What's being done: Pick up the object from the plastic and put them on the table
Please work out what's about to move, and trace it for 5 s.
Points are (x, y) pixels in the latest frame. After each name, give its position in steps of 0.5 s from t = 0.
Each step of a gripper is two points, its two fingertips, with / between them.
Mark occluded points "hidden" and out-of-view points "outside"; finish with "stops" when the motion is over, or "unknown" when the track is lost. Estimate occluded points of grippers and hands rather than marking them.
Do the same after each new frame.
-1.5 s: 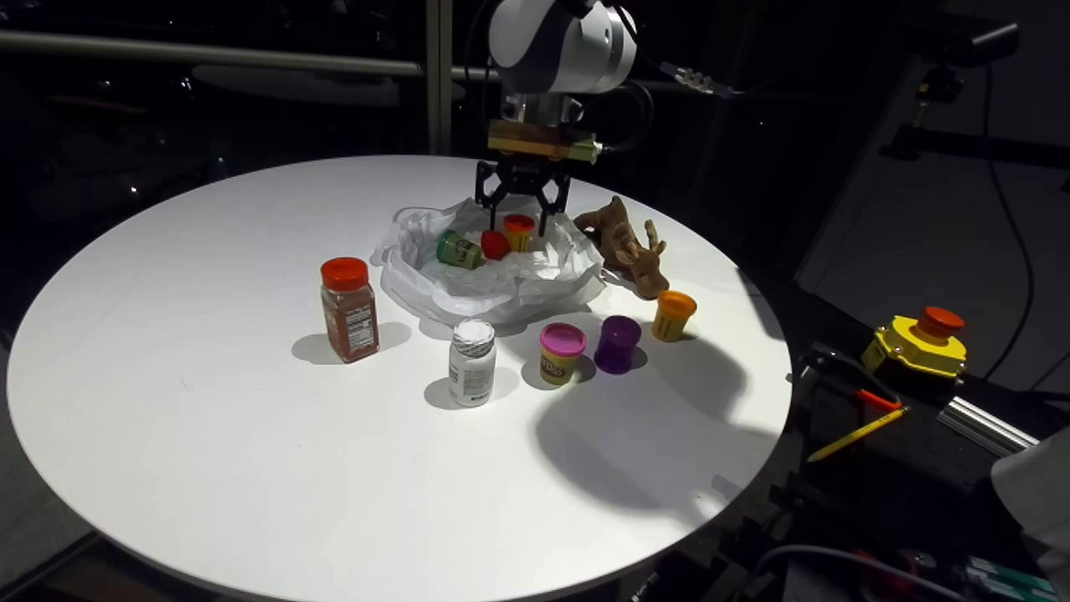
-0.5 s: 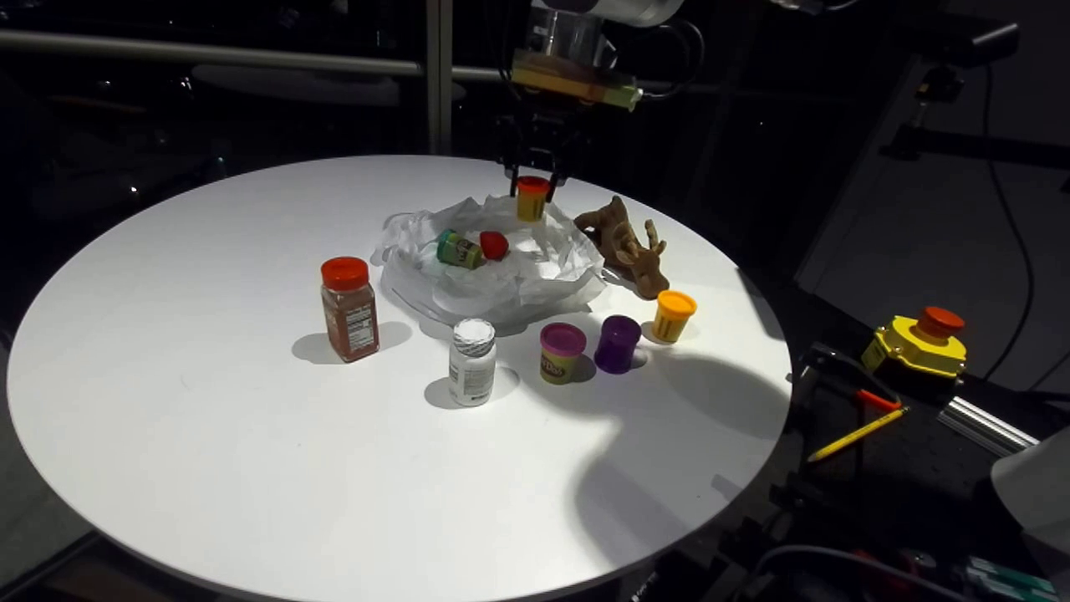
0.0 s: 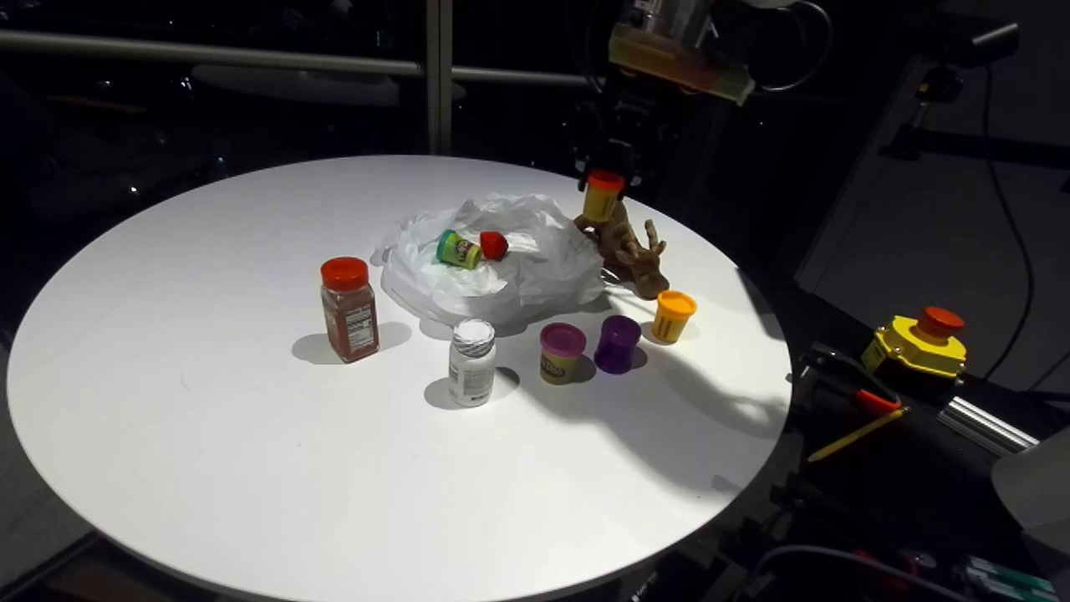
yellow Play-Doh tub with red lid: (600, 196) (637, 221) (674, 246) (700, 265) (696, 272) (690, 279) stops
gripper: (617, 198)/(583, 190) (698, 240)/(664, 227) (702, 252)/(670, 239) (714, 268)/(683, 259) (719, 268)/(668, 253) (696, 203)/(638, 187) (600, 117)/(530, 98) (554, 185)/(491, 179) (538, 214)/(481, 211) (528, 233)/(472, 232) (513, 242)/(481, 242)

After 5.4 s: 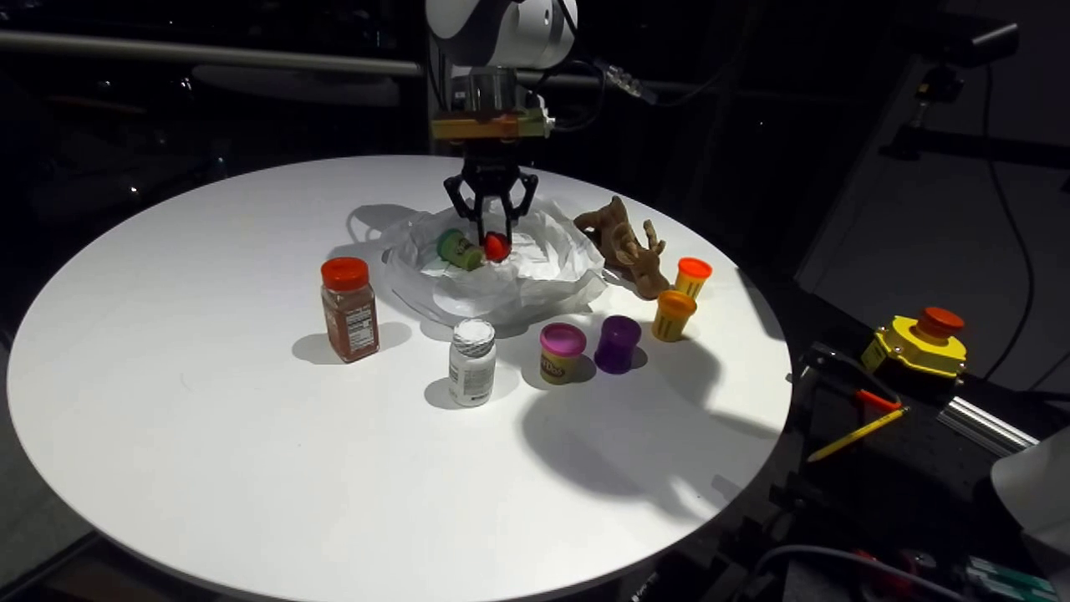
red toy strawberry: (497, 247) (493, 244) (471, 223) (449, 205) (433, 251) (419, 306) (406, 360) stops
gripper: (510, 242)/(487, 243) (508, 240)/(485, 241) (487, 209)/(462, 208) (469, 201)/(436, 200) (455, 246)/(415, 249) (452, 296)/(416, 303) (439, 305)/(389, 316) (484, 243)/(415, 259) (519, 219)/(468, 242) (497, 232)/(448, 255) (480, 238)/(450, 253)

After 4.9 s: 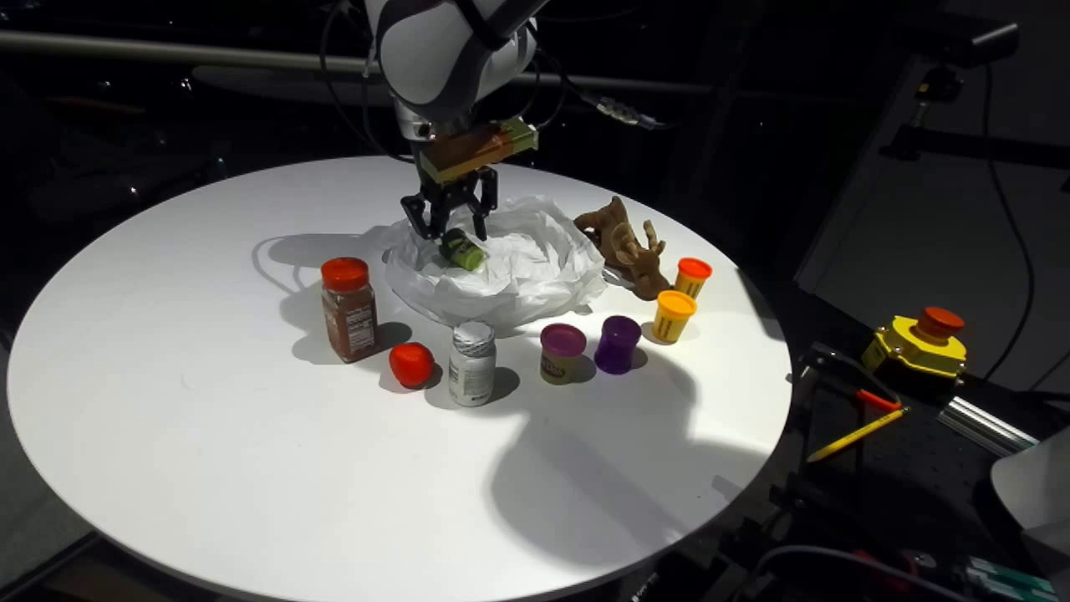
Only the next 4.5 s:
green Play-Doh tub with teal lid: (461, 251) (457, 244) (441, 219) (458, 226) (510, 271) (524, 306) (538, 342) (526, 360) (502, 397) (500, 403)
gripper: (482, 235)/(448, 252) (470, 238)/(449, 249) (450, 199)/(424, 206) (462, 218)/(431, 226) (542, 268)/(506, 280) (616, 337)/(582, 357) (577, 340)/(546, 357) (537, 351)/(507, 368) (547, 314)/(486, 348) (609, 158)/(527, 183)

